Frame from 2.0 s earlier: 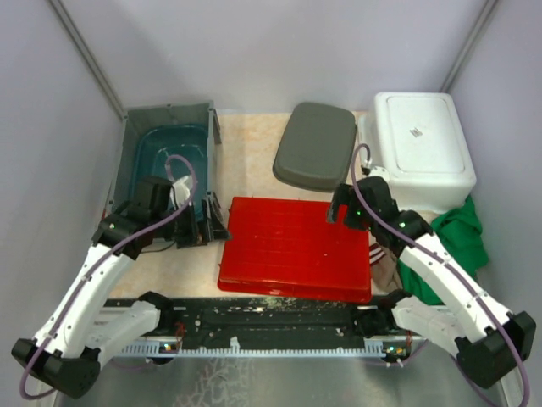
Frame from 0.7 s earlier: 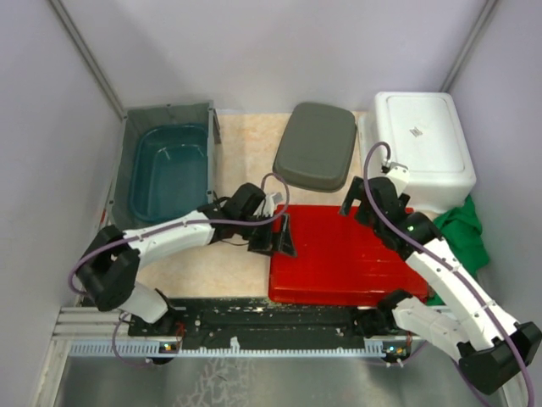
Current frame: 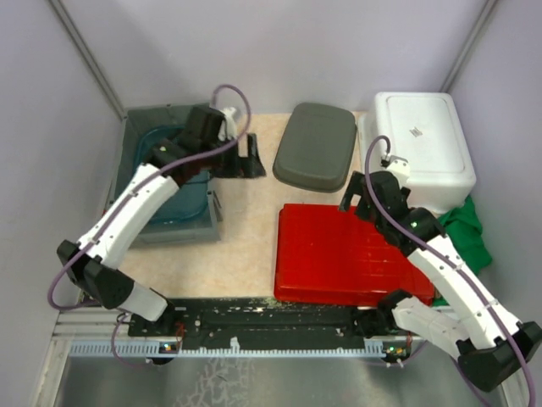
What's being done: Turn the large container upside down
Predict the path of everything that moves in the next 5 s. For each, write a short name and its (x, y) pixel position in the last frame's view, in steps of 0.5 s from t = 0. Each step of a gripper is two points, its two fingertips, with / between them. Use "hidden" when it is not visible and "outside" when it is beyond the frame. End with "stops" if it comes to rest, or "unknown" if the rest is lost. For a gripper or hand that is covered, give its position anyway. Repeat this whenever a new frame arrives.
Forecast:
large grey plastic bin: (167, 175) (167, 175) (167, 175) (168, 175) (165, 173) (156, 175) (157, 176) (157, 176) (155, 177) stops
translucent teal tub: (169, 173) (169, 173) (169, 175) (171, 176) (168, 174) (158, 176) (159, 176) (159, 177) (153, 167) (146, 155) (131, 136)
robot's left gripper: (237, 173)/(264, 173) (163, 196)/(190, 186) (178, 211)/(201, 209) (194, 206)/(212, 208) (188, 209)/(203, 208) (177, 208)/(193, 205) (175, 213)/(198, 211) (179, 205)/(199, 214) (186, 211)/(195, 216) (187, 191)/(190, 193) (167, 146)/(172, 147)
robot's right gripper: (345, 198)/(377, 208) (332, 195)/(363, 204) (325, 194)/(355, 203) (323, 194)/(352, 203) (328, 199)/(357, 208) (329, 198)/(358, 207) (329, 198)/(359, 207) (327, 199)/(356, 208) stops

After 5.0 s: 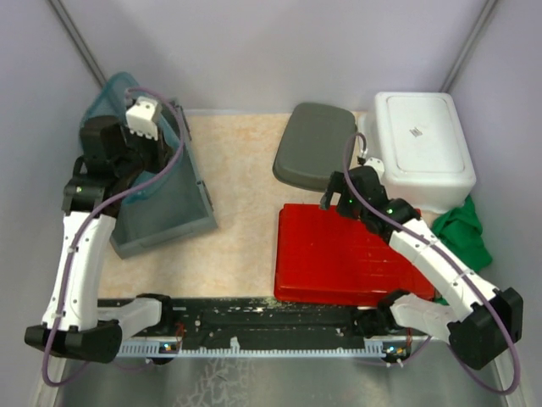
translucent teal tub: (130, 137) (200, 112) (239, 118) (257, 140) (254, 148) (252, 152) (251, 158) (251, 159) (249, 159) (247, 157) (253, 148)
robot's left gripper: (168, 147)/(172, 148) (193, 115)/(196, 117) (241, 120)/(242, 120) (249, 133)/(250, 133) (242, 150)/(242, 149) (243, 169)/(246, 166) (243, 160)/(254, 157) (273, 157)/(300, 159) (274, 181)/(294, 182) (278, 164)/(279, 164) (253, 151)/(255, 149)
robot's right gripper: (323, 199)/(352, 208) (326, 189)/(356, 197) (347, 168)/(380, 178) (353, 176)/(387, 186) (355, 184)/(388, 194) (351, 183)/(384, 192) (348, 183)/(381, 192) (345, 184)/(377, 192) (349, 186)/(382, 195) stops

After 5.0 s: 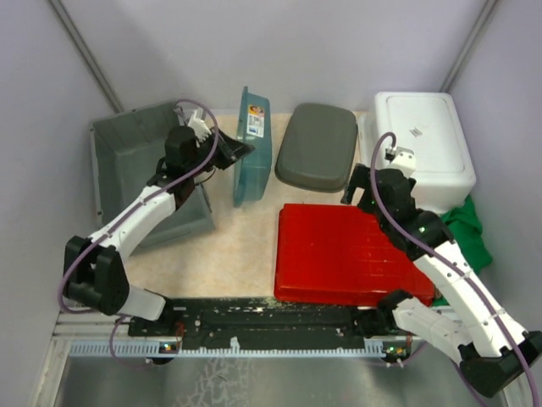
translucent teal tub: (252, 148) (258, 152) (257, 155) (250, 156) (243, 157) (242, 160) (244, 166) (245, 170) (244, 170) (242, 170) (240, 156)
robot's left gripper: (252, 149)/(254, 147) (251, 155)/(251, 154) (235, 162)/(234, 158) (230, 172)/(233, 159) (214, 168)/(227, 152) (197, 167)/(217, 153) (207, 150)/(232, 141) (183, 153)/(212, 145) (178, 165)/(204, 156) (192, 175)/(201, 171) (193, 183)/(196, 182)
robot's right gripper: (348, 187)/(381, 195) (348, 187)/(381, 196) (349, 187)/(381, 196) (347, 187)/(380, 196) (346, 187)/(378, 195) (345, 187)/(377, 196) (342, 188)/(374, 197) (307, 197)/(337, 200) (247, 206)/(276, 202) (238, 209)/(257, 208) (230, 191)/(241, 190)

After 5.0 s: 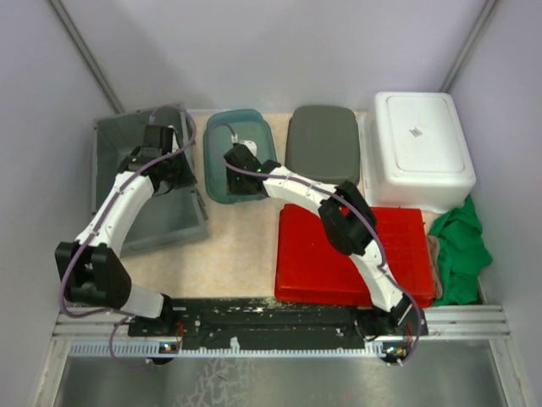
large grey plastic bin: (149, 181) (146, 191) (145, 195) (147, 197) (147, 197) (176, 182) (198, 172) (211, 168) (186, 135) (166, 118) (165, 122)
translucent teal tub: (240, 156) (237, 147) (237, 147) (237, 147) (237, 147) (237, 147) (247, 146) (250, 146) (249, 146) (245, 146) (231, 147)
robot's left gripper: (193, 182)/(197, 181) (189, 196)/(192, 195) (186, 211)/(193, 208) (173, 195)/(198, 183) (194, 194)/(196, 194) (191, 161)/(194, 159) (208, 157)/(210, 156) (210, 143)/(212, 142) (173, 108)/(174, 106) (161, 104)/(163, 102) (159, 106)/(161, 104)
robot's right gripper: (230, 191)/(241, 191) (226, 180)/(241, 180) (234, 177)/(254, 178) (262, 171)/(287, 172) (291, 187)/(317, 188) (300, 183)/(328, 185) (300, 183)/(328, 185) (297, 185)/(325, 186) (284, 178)/(288, 178) (275, 168)/(279, 169) (220, 161)/(225, 162)

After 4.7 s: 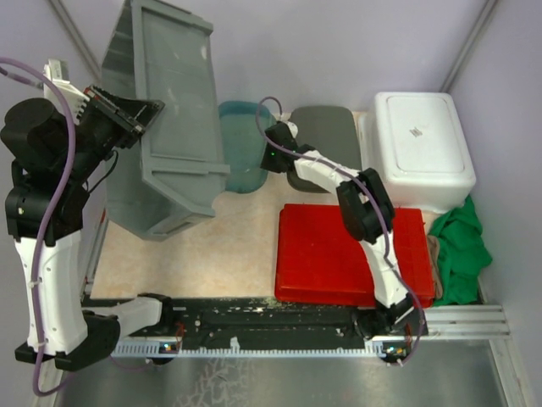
large grey plastic bin: (164, 120) (166, 124) (167, 128) (169, 131) (205, 149) (230, 163) (245, 173) (245, 180) (240, 189) (235, 192) (230, 193)
translucent teal tub: (238, 148) (226, 147) (214, 147) (202, 147) (196, 147) stops
robot's left gripper: (159, 103)/(160, 101) (161, 111)/(162, 109) (163, 114)/(165, 112) (166, 114)/(168, 112) (196, 127)/(197, 125) (216, 139)/(216, 137) (223, 154)/(223, 152) (223, 162)/(222, 160) (221, 170)/(220, 168) (214, 172)/(213, 170) (207, 176)/(206, 174)
robot's right gripper: (261, 166)/(264, 168) (218, 171)/(223, 172) (235, 159)/(241, 161) (202, 173)/(208, 176) (283, 139)/(296, 148) (332, 145)/(349, 155) (322, 152)/(339, 164) (303, 152)/(312, 163) (276, 163)/(284, 173) (263, 167)/(270, 176) (263, 165)/(271, 176)

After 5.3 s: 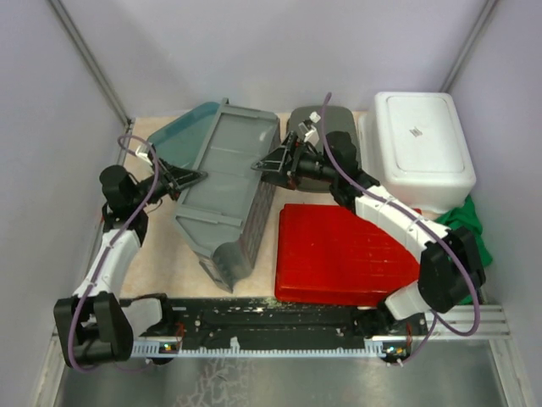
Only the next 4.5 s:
large grey plastic bin: (229, 193) (223, 192) (219, 190) (215, 189) (212, 188) (209, 188) (210, 202) (219, 228) stops
robot's left gripper: (207, 176)/(207, 174) (204, 177)/(204, 176) (196, 175)/(197, 173) (187, 176)/(188, 173) (185, 175)/(187, 173) (180, 173)/(182, 169) (162, 169)/(171, 163) (168, 201)/(178, 193) (150, 163)/(168, 153) (209, 154)/(235, 151)
robot's right gripper: (252, 166)/(261, 177) (245, 163)/(253, 173) (235, 159)/(244, 168) (223, 154)/(233, 163) (220, 154)/(232, 162) (215, 151)/(226, 160) (195, 152)/(206, 160) (179, 150)/(188, 155) (230, 167)/(253, 168) (356, 157)/(389, 166)

